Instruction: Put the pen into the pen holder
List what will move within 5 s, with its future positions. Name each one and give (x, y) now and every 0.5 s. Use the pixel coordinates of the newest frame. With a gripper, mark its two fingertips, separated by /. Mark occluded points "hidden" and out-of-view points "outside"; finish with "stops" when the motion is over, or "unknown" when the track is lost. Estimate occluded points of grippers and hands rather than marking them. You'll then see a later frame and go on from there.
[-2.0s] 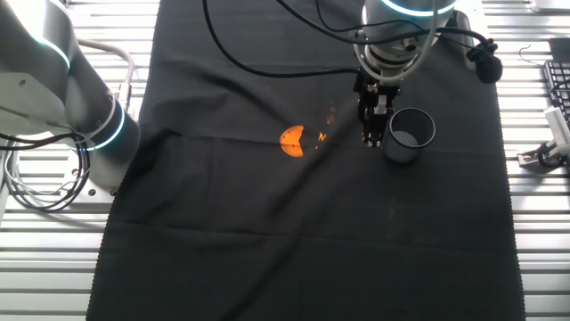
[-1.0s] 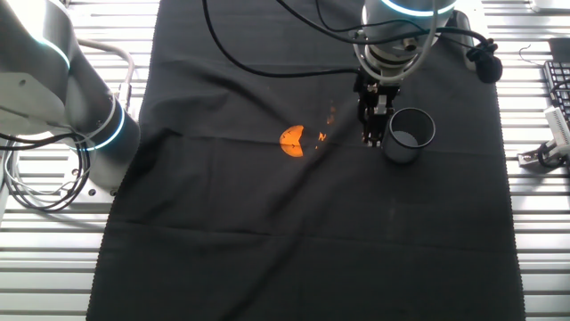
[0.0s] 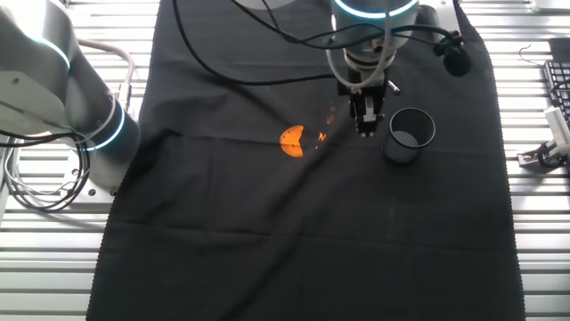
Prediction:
gripper: (362, 107)/(365, 132) (364, 116)/(365, 125) (364, 120)/(364, 120) (364, 120)/(364, 120) (364, 120)/(364, 120) (363, 120)/(363, 120) (363, 120)/(363, 120) (371, 101)/(371, 101) (385, 81)/(385, 81) (391, 73)/(391, 73) (393, 76)/(393, 76)

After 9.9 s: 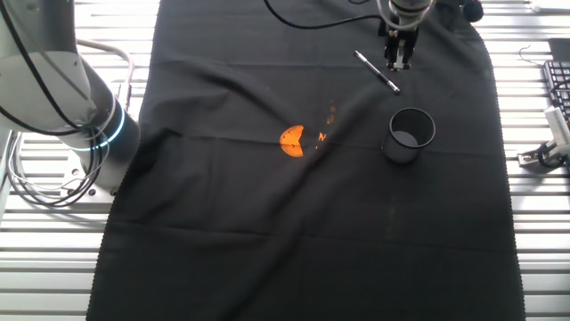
gripper: (393, 71)/(393, 71) (392, 70)/(392, 70) (390, 66)/(390, 66) (387, 58)/(387, 58) (382, 55)/(382, 55) (381, 52)/(381, 52) stops

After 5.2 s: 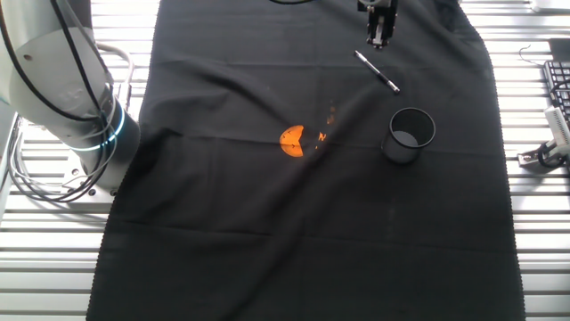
gripper: (379, 50)/(379, 50) (379, 48)/(378, 53) (377, 50)/(376, 56) (375, 52)/(374, 59) (373, 54)/(371, 61) (371, 56)/(370, 62) stops

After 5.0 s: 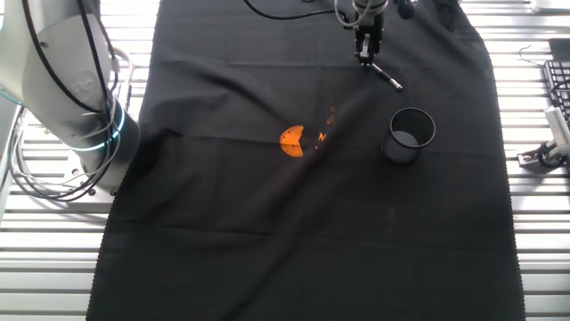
silver and black pen: (379, 70) (379, 70) (381, 69) (383, 65) (383, 64) (385, 61) (387, 58) (388, 56) (389, 55) stops
gripper: (370, 57)/(368, 66) (369, 59)/(368, 65) (369, 59)/(368, 66) (369, 60)/(368, 64) (369, 62)/(369, 64) (370, 62)/(370, 64) (373, 56)/(372, 59) (374, 53)/(373, 55) stops

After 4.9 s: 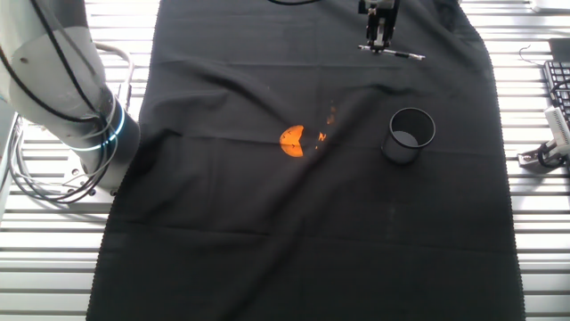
silver and black pen: (392, 53) (392, 53) (391, 54) (387, 58) (380, 66) (375, 74) (374, 83) (376, 90) (378, 97) (378, 103) (379, 106)
gripper: (377, 50)/(376, 53) (376, 51)/(376, 53) (374, 52)/(374, 54) (370, 56)/(369, 59) (363, 63)/(363, 66) (358, 75)/(358, 77) (355, 79)/(355, 82) (356, 89)/(357, 92) (359, 96)/(359, 99) (362, 102)/(362, 105) (362, 105)/(363, 108)

